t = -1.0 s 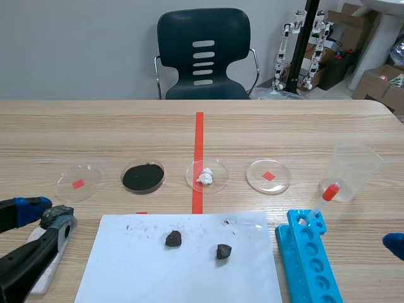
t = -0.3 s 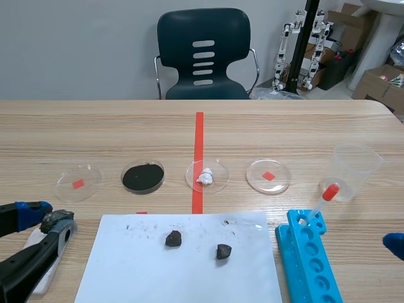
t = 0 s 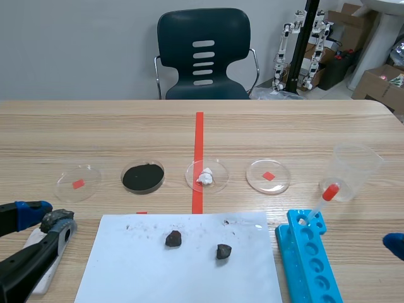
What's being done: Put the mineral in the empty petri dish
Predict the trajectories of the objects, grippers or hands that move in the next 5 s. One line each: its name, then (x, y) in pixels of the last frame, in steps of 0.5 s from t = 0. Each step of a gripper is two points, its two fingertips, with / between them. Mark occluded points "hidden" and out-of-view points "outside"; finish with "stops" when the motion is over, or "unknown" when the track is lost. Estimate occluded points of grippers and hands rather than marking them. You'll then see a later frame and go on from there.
dark grey mineral rock: (57, 220) (61, 191) (81, 170) hidden hidden hidden hidden hidden hidden (83, 180) (83, 180)
clear petri dish with red tape: (79, 183) (79, 183) (79, 183) (79, 183) (79, 183) (79, 183) (79, 183) (82, 182) (86, 182) stops
robot's left gripper: (49, 212)/(63, 222) (53, 184)/(67, 191) (75, 166)/(87, 169) (83, 151)/(94, 151) (76, 170)/(86, 168) (68, 177)/(78, 176) (69, 177)/(79, 176) (69, 180)/(80, 178) (53, 182)/(94, 176) (62, 159)/(108, 157) (61, 162)/(107, 160)

